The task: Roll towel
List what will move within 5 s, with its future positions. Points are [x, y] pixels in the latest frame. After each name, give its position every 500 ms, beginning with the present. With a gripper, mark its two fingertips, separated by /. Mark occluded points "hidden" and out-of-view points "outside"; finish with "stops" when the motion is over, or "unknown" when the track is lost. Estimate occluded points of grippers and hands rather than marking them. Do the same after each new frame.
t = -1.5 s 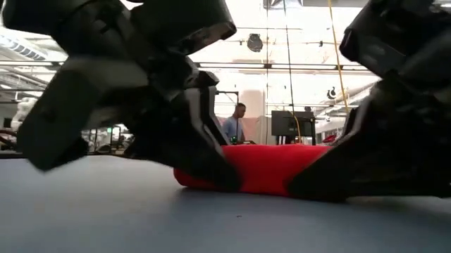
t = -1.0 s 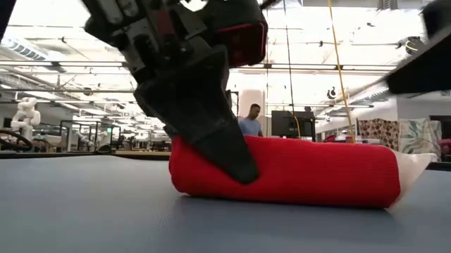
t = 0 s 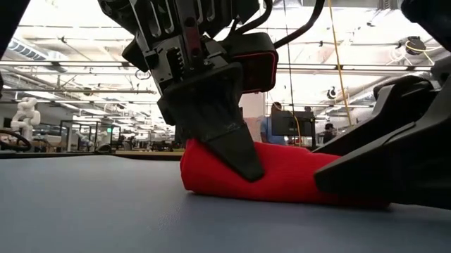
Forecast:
red rolled towel with tag: [285, 173] [282, 171] [278, 170] [275, 169] [274, 173] [271, 174] [279, 172] [285, 174] [277, 171] [269, 168] [247, 168]
robot's left gripper: [242, 200]/[242, 197] [250, 196]/[248, 181] [229, 138]/[200, 127] [231, 103]/[212, 119] [231, 159]/[212, 204] [220, 192]/[215, 206] [216, 214]/[214, 218] [206, 229]/[203, 230] [213, 226]/[208, 228] [207, 174]/[177, 178] [214, 83]/[185, 89]
robot's right gripper: [307, 199]/[304, 177] [308, 216]/[308, 201] [308, 216]/[311, 213] [306, 218]/[309, 218] [303, 216]/[307, 218] [320, 223]/[313, 210] [382, 133]/[343, 104] [309, 191]/[304, 160] [294, 228]/[295, 200] [294, 228]/[297, 218] [275, 232]/[281, 227]

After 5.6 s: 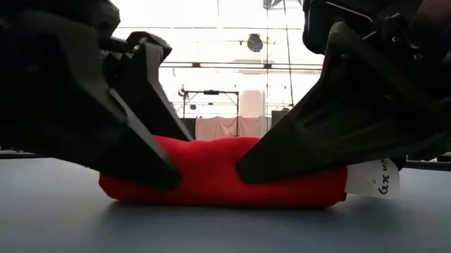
red rolled towel with tag: [223, 172] [199, 173] [175, 174] [156, 174] [158, 171] [144, 171] [127, 171] [127, 173] [129, 168] [130, 169] [129, 173]
robot's left gripper: [192, 159]/[174, 183] [149, 189]/[144, 194] [119, 185]/[111, 187] [116, 190]/[109, 192] [125, 183]/[98, 194] [130, 117]/[39, 128] [99, 145]/outside [101, 170]/[39, 207] [67, 196]/[57, 202] [74, 200]/[59, 207] [79, 205]/[66, 212]
robot's right gripper: [255, 219]/[261, 219] [378, 118]/[311, 100] [273, 171]/[256, 130] [221, 212]/[221, 183] [231, 224]/[232, 211] [227, 241]/[231, 241] [210, 246]/[218, 252] [213, 236]/[221, 243] [279, 136]/[260, 111] [210, 171]/[215, 137] [199, 214]/[204, 187]

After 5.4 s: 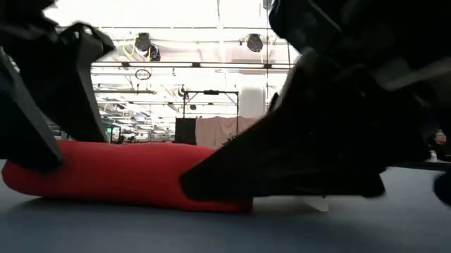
red rolled towel with tag: [128, 176] [112, 171] [95, 166] [99, 170] [98, 171] [93, 169] [92, 170] [86, 163] [86, 158] [98, 161] [115, 164]
robot's left gripper: [100, 152]/[56, 171] [52, 97]/outside [55, 147]/outside [30, 188]/[9, 197] [40, 188]/[25, 192] [45, 176]/[33, 180] [49, 175]/[38, 178] [73, 165]/[44, 175] [79, 66]/outside [92, 130]/[36, 164] [98, 184]/[92, 189]
robot's right gripper: [199, 236]/[207, 218] outside [167, 241]/[178, 245] [199, 193]/[204, 185] [224, 164]/[223, 135] [170, 172]/[181, 144] [157, 201]/[166, 176] [160, 219]/[165, 216] [158, 227]/[167, 234] [158, 226]/[166, 234] [171, 216]/[185, 226]

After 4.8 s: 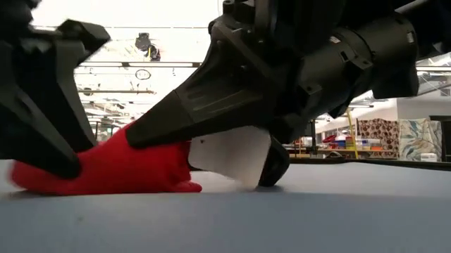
red rolled towel with tag: [106, 164] [130, 164] [145, 165] [154, 167] [147, 169] [136, 172] [129, 175] [150, 172] [172, 169] [188, 169] [195, 170]
robot's left gripper: [96, 160]/[80, 173] [109, 184]/[105, 188] [135, 184]/[132, 187] [142, 170]/[136, 176] [115, 104]/[75, 129] [109, 138]/[45, 179] [107, 174]/[80, 191] [106, 196]/[93, 202] [137, 187]/[130, 186] [154, 185]/[148, 183] [179, 128]/[164, 121]
robot's right gripper: [158, 223]/[171, 234] [225, 186]/[225, 171] [201, 150]/[216, 132] [189, 186]/[197, 182] [192, 202]/[200, 204] [178, 204]/[185, 208] [179, 209]/[186, 212] [247, 144]/[229, 120] [237, 177]/[238, 144] [242, 201]/[244, 186] [248, 214]/[252, 211]

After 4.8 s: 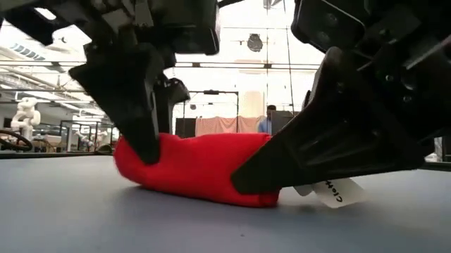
red rolled towel with tag: [197, 169] [192, 171] [186, 173] [186, 170] [191, 166] [195, 168] [203, 172] [204, 173] [201, 177] [198, 180] [197, 181]
robot's left gripper: [164, 164]/[151, 164] [191, 120]/[163, 121] [178, 174]/[156, 183] [167, 183]/[160, 182] [170, 180]/[161, 175] [178, 178]/[169, 172] [189, 160]/[175, 154] [238, 73]/[216, 51] [201, 134]/[200, 133] [176, 161]/[175, 161] [142, 160]/[141, 160]
robot's right gripper: [245, 211]/[248, 206] [250, 219]/[255, 219] [249, 237]/[253, 236] [269, 187]/[260, 177] [241, 116]/[245, 122] [217, 164]/[217, 164] [219, 184]/[219, 184] [220, 188]/[220, 188] [222, 191]/[222, 191] stops

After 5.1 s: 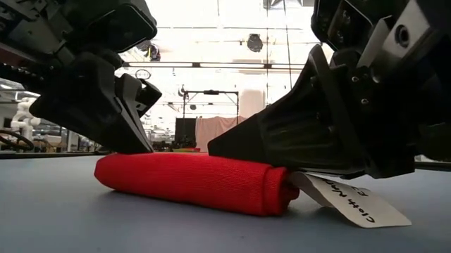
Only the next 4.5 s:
red rolled towel with tag: [197, 181] [197, 180] [197, 178] [199, 175] stops
robot's left gripper: [142, 161]/[141, 161] [137, 166]/[136, 166] [139, 163]/[138, 163] [156, 129]/[155, 128] [168, 34]/[167, 33] [158, 28]/[157, 27] [157, 34]/[156, 33] outside outside [186, 40]/[186, 40]
robot's right gripper: [222, 188]/[222, 188] [227, 175]/[227, 175] [254, 173]/[254, 173] [296, 163]/[296, 163] [321, 77]/[321, 77] [267, 154]/[267, 154] [272, 109]/[272, 109] outside outside [373, 24]/[373, 24]

